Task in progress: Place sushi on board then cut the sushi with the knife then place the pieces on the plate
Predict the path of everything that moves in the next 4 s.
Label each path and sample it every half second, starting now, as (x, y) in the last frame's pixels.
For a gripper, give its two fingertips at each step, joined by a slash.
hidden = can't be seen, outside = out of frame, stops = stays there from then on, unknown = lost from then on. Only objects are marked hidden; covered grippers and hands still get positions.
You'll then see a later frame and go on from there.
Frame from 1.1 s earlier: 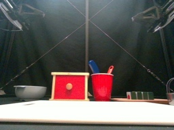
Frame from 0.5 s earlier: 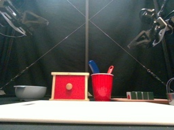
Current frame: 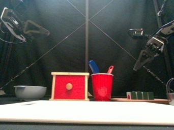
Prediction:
green toy sushi roll: (140, 96) (140, 96) (140, 96) (140, 96) (138, 89) (135, 79) (132, 76) (126, 78) (121, 81)
left gripper: (49, 34)/(49, 34) (50, 37)/(49, 37) (50, 39)/(50, 40) (50, 39)/(50, 40) (50, 39)/(50, 40) (50, 39)/(50, 40) (50, 39)/(50, 40) (49, 41)/(49, 41) (49, 42)/(48, 42)
right gripper: (135, 70)/(135, 70) (137, 81)/(135, 80) (140, 93)/(136, 91) (141, 98)/(137, 97) (137, 90)/(135, 89) (132, 77)/(131, 77) (127, 72)/(128, 75) (120, 74)/(123, 77) (114, 76)/(118, 79)

